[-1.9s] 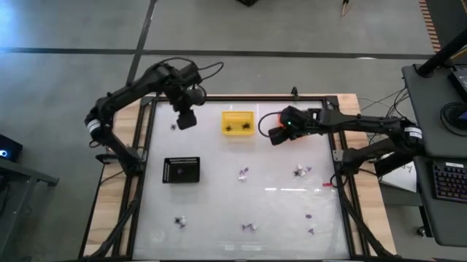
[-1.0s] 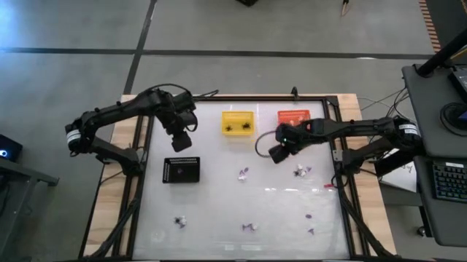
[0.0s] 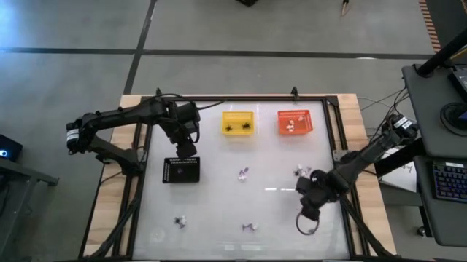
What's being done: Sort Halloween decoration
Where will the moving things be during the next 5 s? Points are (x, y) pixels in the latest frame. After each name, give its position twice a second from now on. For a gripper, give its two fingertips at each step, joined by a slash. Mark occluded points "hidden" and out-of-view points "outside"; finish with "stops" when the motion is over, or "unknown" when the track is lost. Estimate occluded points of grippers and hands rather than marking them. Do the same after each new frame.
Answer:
purple toy bat: hidden hidden hidden hidden hidden (290, 204) (264, 182) (240, 166) (216, 163) (199, 167) (191, 168)
robot's right gripper: (307, 202)/(309, 197) (309, 216)/(311, 211) (310, 218)/(311, 214) (310, 218)/(311, 214) (310, 217)/(310, 217) (294, 206)/(294, 206) (265, 181)/(265, 181) (242, 165)/(242, 165) (216, 161)/(216, 161) (199, 162)/(200, 162) (195, 167)/(195, 167)

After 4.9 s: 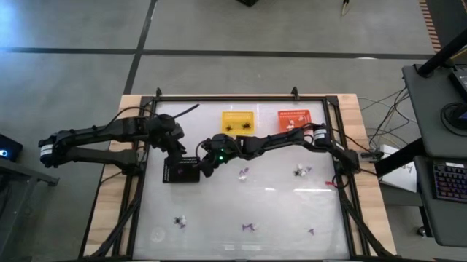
purple toy bat: (191, 168) (190, 169) (188, 169) (182, 171) stops
robot's right gripper: (195, 167)/(195, 167) (196, 167)/(196, 167) (195, 167)/(196, 166) (203, 166)/(204, 164) (239, 157)/(241, 154) (255, 159)/(257, 156) (251, 160)/(254, 157) (282, 163)/(285, 160) (293, 171)/(297, 169) (294, 175)/(299, 172) (296, 177)/(299, 175)

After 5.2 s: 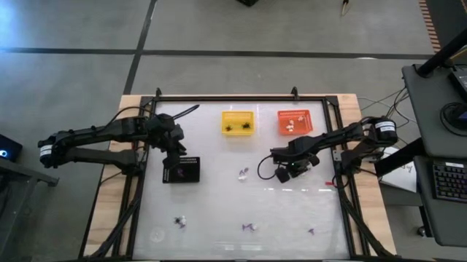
black toy spider: (297, 173) (287, 170) hidden hidden hidden (237, 126) stops
robot's left gripper: (186, 151)/(186, 154) (190, 146)/(190, 149) (190, 141)/(191, 143) (190, 141)/(191, 143) (190, 141)/(191, 143) (189, 145)/(190, 148) (189, 148)/(190, 151) stops
robot's right gripper: (296, 176)/(296, 176) (273, 162)/(273, 162) (249, 135)/(249, 135) (243, 123)/(243, 123) (237, 119)/(241, 117) (245, 137)/(249, 135) (245, 161)/(249, 157) (246, 168)/(249, 164) (246, 169)/(249, 166) (245, 168)/(246, 167) (235, 164)/(235, 164)

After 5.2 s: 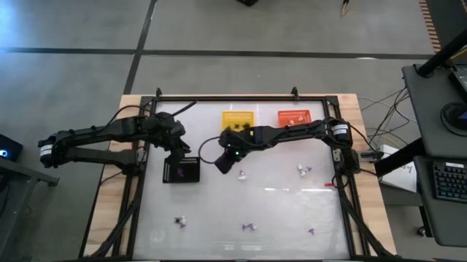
robot's left gripper: (189, 149)/(190, 152) (189, 144)/(190, 146) (190, 142)/(192, 145) (190, 142)/(192, 145) (191, 142)/(192, 144) (192, 141)/(193, 143) (192, 142)/(193, 145) (192, 142)/(193, 145) (182, 133)/(184, 136) (177, 127)/(179, 129) (172, 129)/(175, 130)
robot's right gripper: (223, 161)/(223, 161) (202, 158)/(202, 158) (197, 166)/(197, 166) (194, 170)/(194, 170) (194, 164)/(194, 164) (194, 164)/(195, 164) (192, 162)/(192, 161) (191, 162)/(193, 159) (204, 153)/(206, 150) (225, 137)/(228, 133) (233, 127)/(236, 124)

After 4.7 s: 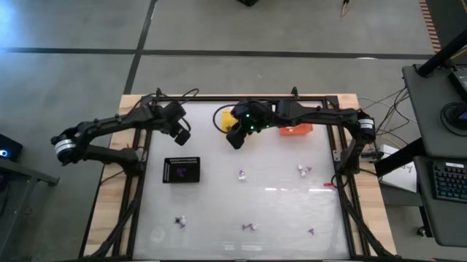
black toy spider: hidden hidden (173, 127) (173, 127) hidden hidden hidden hidden hidden (230, 127) (230, 128)
robot's left gripper: (175, 127)/(178, 129) (173, 131)/(175, 132) (177, 124)/(179, 125) (172, 125)/(176, 127) (171, 126)/(175, 128) (174, 126)/(174, 126) (192, 119)/(192, 119) (218, 112)/(218, 112) (229, 117)/(229, 117) (229, 119)/(230, 121) (217, 117)/(219, 121)
robot's right gripper: (229, 131)/(232, 128) (236, 126)/(239, 122) (239, 123)/(242, 119) (245, 118)/(247, 114) (245, 117)/(248, 112) (245, 117)/(248, 112) (250, 119)/(252, 115) (252, 118)/(255, 114) (256, 117)/(258, 113) (261, 117)/(264, 113) (268, 122)/(271, 118)

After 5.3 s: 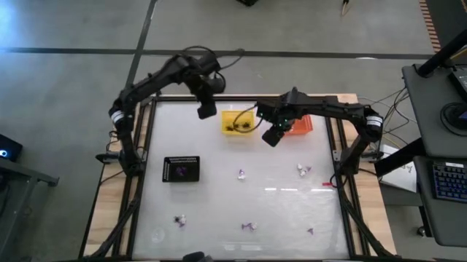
robot's left gripper: (214, 107)/(215, 112) (197, 106)/(197, 111) (182, 120)/(182, 125) (180, 119)/(181, 124) (184, 115)/(185, 121) (187, 112)/(187, 118) (188, 110)/(189, 116) (189, 110)/(190, 115) (188, 110)/(190, 115) (189, 118)/(191, 122) (188, 138)/(189, 143)
robot's right gripper: (278, 133)/(281, 129) (283, 149)/(288, 145) (292, 161)/(297, 158) (298, 167)/(303, 165) (299, 170)/(302, 168) (290, 165)/(290, 164) (291, 139)/(291, 139) (296, 125)/(296, 125) (297, 121)/(298, 121) (288, 113)/(292, 110) (279, 97)/(283, 95)

